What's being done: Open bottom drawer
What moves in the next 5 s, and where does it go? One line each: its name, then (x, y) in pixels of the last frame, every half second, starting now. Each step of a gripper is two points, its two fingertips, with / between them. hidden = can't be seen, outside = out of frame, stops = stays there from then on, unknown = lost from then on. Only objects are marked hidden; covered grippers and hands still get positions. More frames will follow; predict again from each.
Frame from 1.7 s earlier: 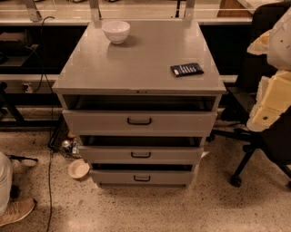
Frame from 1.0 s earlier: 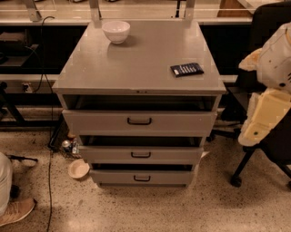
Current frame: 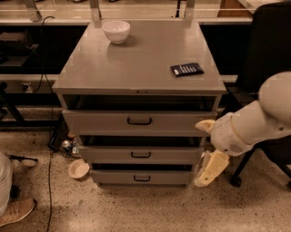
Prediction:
white gripper with yellow fingers: (196, 126)/(197, 184) (189, 133)/(191, 188) (182, 140)/(185, 192) (174, 149)/(178, 197) (165, 162)/(170, 207) (165, 169)/(168, 210) (165, 172)/(167, 212) (166, 174)/(168, 213) (169, 174)/(170, 211) (172, 173)/(171, 209) (173, 170)/(170, 205)

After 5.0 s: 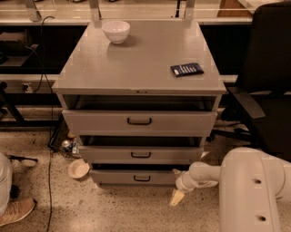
white gripper with yellow fingers: (173, 170)/(170, 205) (173, 168)/(170, 201) (172, 165)/(169, 198) (171, 169)/(167, 194) (170, 173)/(167, 188) (169, 175)/(169, 185) (169, 176)/(168, 185) (168, 176)/(168, 185) (168, 176)/(168, 185) (170, 171)/(167, 199) (170, 172)/(167, 200)

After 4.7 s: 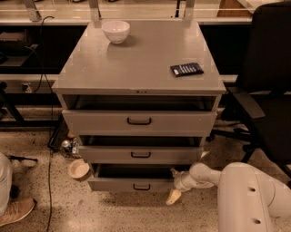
grey drawer with black handle: (141, 178) (141, 179) (141, 179) (141, 181) (141, 183) (141, 184) (141, 186) (141, 188) (141, 189) stops
white gripper with yellow fingers: (171, 169)/(167, 203) (170, 173)/(167, 199) (169, 176)/(166, 194) (168, 181)/(166, 192) (168, 185)/(166, 196) (168, 187)/(167, 198) (168, 190)/(166, 201) (167, 193)/(166, 204) (168, 196)/(166, 208) (167, 200)/(166, 211) (167, 201)/(166, 213)

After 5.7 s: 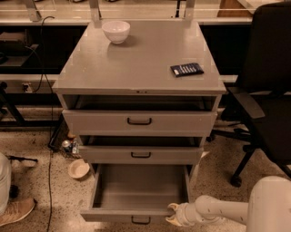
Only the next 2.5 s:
white gripper with yellow fingers: (168, 206)/(166, 218) (168, 206)/(166, 222) (169, 206)/(166, 227) (175, 202)/(171, 230) (195, 191)/(189, 229) (209, 184)/(201, 226)

